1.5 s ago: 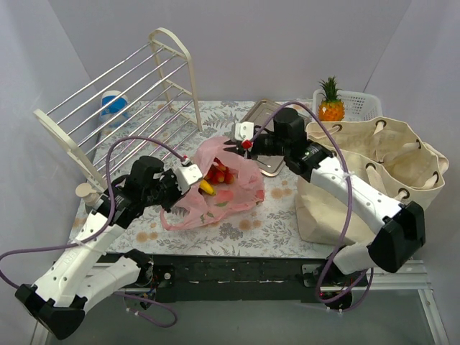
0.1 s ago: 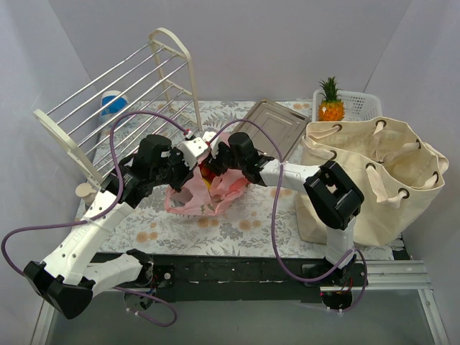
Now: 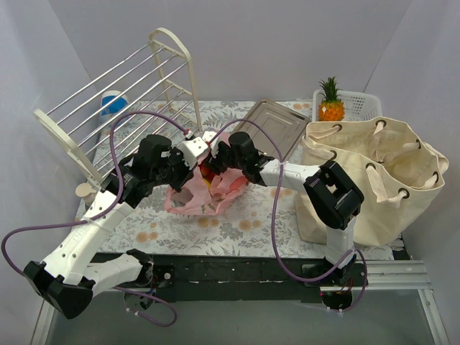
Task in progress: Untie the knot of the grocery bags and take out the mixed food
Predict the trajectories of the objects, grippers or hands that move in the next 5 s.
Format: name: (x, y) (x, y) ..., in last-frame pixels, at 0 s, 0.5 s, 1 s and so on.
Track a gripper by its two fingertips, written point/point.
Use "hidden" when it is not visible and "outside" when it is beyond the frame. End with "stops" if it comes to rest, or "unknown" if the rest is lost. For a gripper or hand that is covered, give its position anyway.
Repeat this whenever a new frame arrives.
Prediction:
pink plastic bag: (210, 181) (208, 179) (206, 177) (220, 176) (224, 171) (224, 172) (226, 171) stops
bunch of red fruit: (210, 171) (209, 170) (208, 169) (217, 172) (222, 179) (215, 156) (273, 79) (319, 104) (329, 147) (334, 118) (354, 114)
beige canvas tote bag: (365, 178) (365, 178) (365, 178) (365, 178) (365, 178) (365, 178) (365, 178) (368, 182) (369, 195) (369, 184) (361, 183)
robot's left gripper: (193, 175)/(194, 176) (194, 175)/(195, 176) (193, 174)/(194, 176) (190, 167)/(191, 168) (196, 152)/(197, 153) (195, 154)/(196, 155) (196, 161)/(197, 161) (197, 164)/(199, 165) (204, 171)/(205, 172) stops
robot's right gripper: (203, 164)/(208, 154) (204, 161)/(208, 148) (201, 155)/(201, 154) (214, 161)/(214, 161) (225, 178)/(225, 178) (212, 140)/(212, 140) (272, 58)/(272, 58) (336, 103)/(336, 103) (339, 147)/(339, 147) (347, 109)/(347, 109) (361, 102)/(361, 102)

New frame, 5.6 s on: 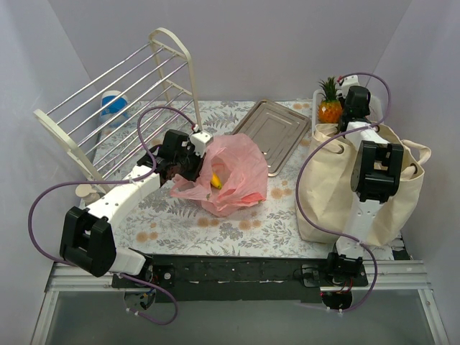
yellow banana: (215, 180) (215, 180) (214, 180) (214, 177) (216, 177) (218, 178) hidden hidden (227, 190) (218, 168) (215, 146)
dark round fruit: hidden hidden hidden hidden (211, 181) (211, 181) hidden hidden (214, 189) (222, 183) (205, 176)
beige canvas tote bag: (359, 184) (359, 181) (352, 180) stops
robot's left gripper: (201, 173)/(202, 173) (202, 171)/(203, 172) (202, 168)/(203, 168) (202, 158)/(203, 158) (190, 167)/(191, 168) (188, 186)/(189, 187) (195, 183)/(196, 184) (186, 187)/(187, 188) (170, 191)/(171, 192) (173, 191)/(174, 192) (170, 174)/(178, 180)
robot's right gripper: (356, 108)/(366, 106) (349, 96)/(375, 91) (303, 125)/(323, 113) (227, 174)/(229, 157) (228, 199)/(230, 190) (226, 186)/(228, 175) (213, 181)/(220, 166) (236, 171)/(236, 170) (252, 192)/(252, 189) (240, 168)/(241, 164) (236, 155)/(237, 151)

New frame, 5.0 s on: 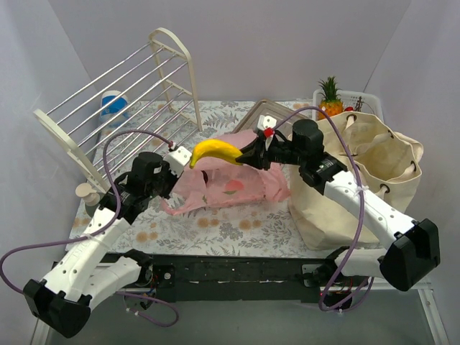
yellow banana: (214, 150) (235, 82) (300, 96) (320, 134) (316, 140) (327, 121) (334, 131) (332, 136) (331, 139) hidden hidden
beige canvas tote bag: (351, 178) (350, 179) (351, 185) (349, 197) (347, 201) (346, 195) (345, 196) (345, 196) (344, 190) stops
robot's left gripper: (171, 178)/(175, 181) (183, 122)/(207, 141) (201, 124)/(222, 143) (205, 132)/(225, 151) (208, 140)/(227, 156) (206, 144)/(226, 159) (203, 146)/(224, 161) (203, 150)/(223, 165) (201, 152)/(221, 167) (193, 154)/(211, 174) (195, 177)/(205, 188)
robot's right gripper: (236, 156)/(237, 153) (255, 95)/(257, 92) (343, 86)/(347, 85) (339, 163)/(342, 161) (339, 171)/(342, 168) (341, 129)/(344, 127) (355, 143)/(358, 143) (343, 143)/(353, 142) (351, 119)/(371, 117) (269, 141)/(280, 122) (260, 216)/(263, 196)

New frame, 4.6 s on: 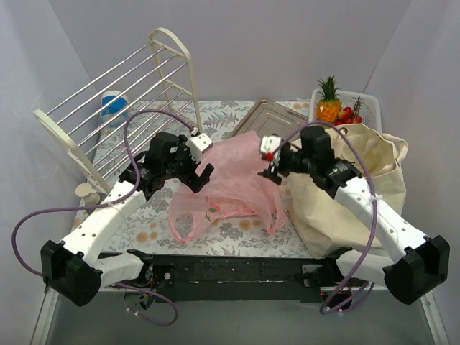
pink plastic bag: (231, 183) (231, 185) (231, 178) (225, 169) (219, 164) (215, 164) (213, 165) (210, 166) (206, 167) (202, 167) (207, 164)
robot's left gripper: (192, 160)/(210, 180) (201, 182)/(204, 186) (213, 164)/(214, 165) (209, 165)/(210, 166) (196, 168)/(205, 177) (201, 160)/(202, 161) (204, 161)/(205, 162) (203, 169)/(205, 172) (201, 167)/(209, 175) (200, 169)/(209, 177) (197, 170)/(206, 178)
robot's right gripper: (258, 172)/(263, 150) (261, 213)/(266, 194) (246, 197)/(256, 177) (262, 156)/(262, 156) (246, 140)/(247, 136) (235, 178)/(236, 174) (230, 180)/(234, 173) (226, 179)/(233, 167) (225, 169)/(234, 156) (216, 159)/(224, 148) (225, 161)/(231, 151)

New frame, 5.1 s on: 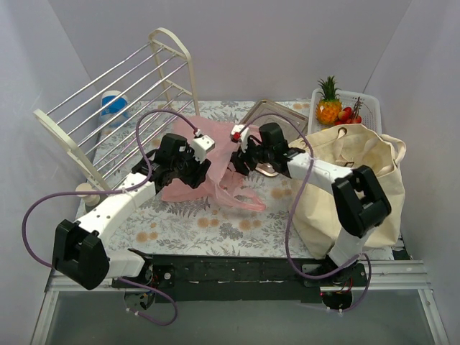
pink plastic bag: (208, 164) (210, 167) (205, 173) (207, 174) (208, 172) stops
dark round fruit: hidden (249, 182) (242, 153) (243, 119) (262, 119) (281, 137) (285, 134) (286, 132) stops
robot's left gripper: (196, 171)/(205, 179) (186, 180)/(201, 195) (215, 143)/(231, 162) (226, 146)/(241, 161) (210, 158)/(228, 173) (205, 164)/(223, 180) (205, 164)/(223, 180) (207, 167)/(224, 182) (205, 166)/(223, 182) (184, 155)/(205, 171) (192, 178)/(205, 188)
robot's right gripper: (230, 168)/(236, 157) (252, 190)/(257, 176) (243, 155)/(247, 140) (237, 143)/(242, 128) (267, 106)/(275, 96) (284, 129)/(293, 121) (289, 131)/(298, 123) (284, 130)/(299, 117) (263, 110)/(278, 94) (269, 138)/(281, 120) (296, 173)/(310, 151)

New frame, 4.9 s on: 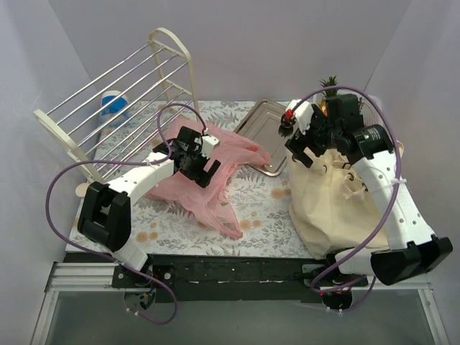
pink plastic bag: (204, 171) (207, 168) (200, 155) (191, 146) (186, 130) (199, 108) (258, 73) (343, 84) (348, 152) (362, 185) (366, 201)
dark round fruit: (286, 129) hidden hidden hidden hidden hidden (290, 118) stops
beige canvas tote bag: (346, 190) (338, 189) (311, 181) (269, 182) (260, 179) stops
robot's left gripper: (190, 171)/(209, 184) (196, 190)/(197, 191) (191, 137)/(192, 138) (174, 111)/(175, 112) (183, 75)/(185, 76) (196, 62)/(198, 63) (184, 67)/(211, 83) (201, 82)/(225, 97) (207, 92)/(230, 107) (209, 95)/(231, 110) (214, 98)/(235, 114)
robot's right gripper: (294, 156)/(309, 133) (297, 180)/(302, 171) (248, 182)/(248, 182) (204, 154)/(204, 144) (213, 105)/(224, 75) (200, 86)/(203, 81) (298, 33)/(298, 33) (414, 81)/(414, 81) (398, 188)/(398, 188) (383, 231)/(383, 231) (367, 249)/(380, 238)

